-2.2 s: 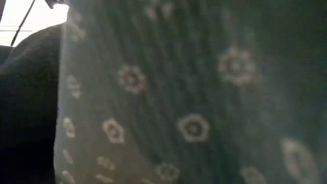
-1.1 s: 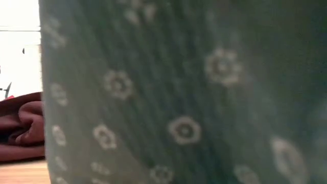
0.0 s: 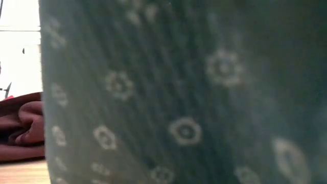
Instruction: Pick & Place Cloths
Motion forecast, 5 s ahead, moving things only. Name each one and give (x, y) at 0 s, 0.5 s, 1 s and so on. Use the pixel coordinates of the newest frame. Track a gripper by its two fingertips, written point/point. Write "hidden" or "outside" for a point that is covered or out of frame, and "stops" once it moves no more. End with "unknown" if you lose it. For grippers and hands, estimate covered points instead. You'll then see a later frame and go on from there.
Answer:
black cloth: hidden hidden (74, 43) (74, 45) (74, 45) (74, 45) (74, 46) (74, 51) hidden hidden hidden
left gripper: outside outside outside outside outside outside outside (59, 46)/(77, 38) (69, 59)/(84, 51) (77, 46)/(89, 41) outside

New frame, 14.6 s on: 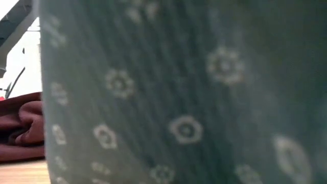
maroon cloth: (49, 127) (49, 127) (49, 127) (48, 127) (47, 125) (45, 116) hidden hidden hidden hidden hidden
left gripper: outside outside outside (46, 109)/(78, 107) (55, 109)/(64, 109) (55, 74)/(62, 74) outside outside outside outside outside

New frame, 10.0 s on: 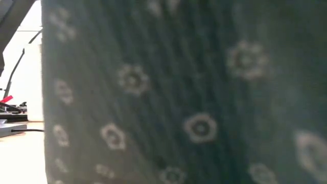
green floral cloth: (194, 90) (181, 87) (171, 37) (117, 28) (96, 34) (106, 46) (109, 67) (105, 81) stops
left gripper: outside outside outside outside outside outside outside (119, 45)/(127, 41) (150, 23)/(155, 17) outside outside
right gripper: outside outside (216, 12)/(220, 18) (215, 17)/(218, 22) (215, 20)/(218, 23) (212, 17)/(215, 21) (210, 15)/(213, 20) (209, 14)/(214, 20) outside outside outside

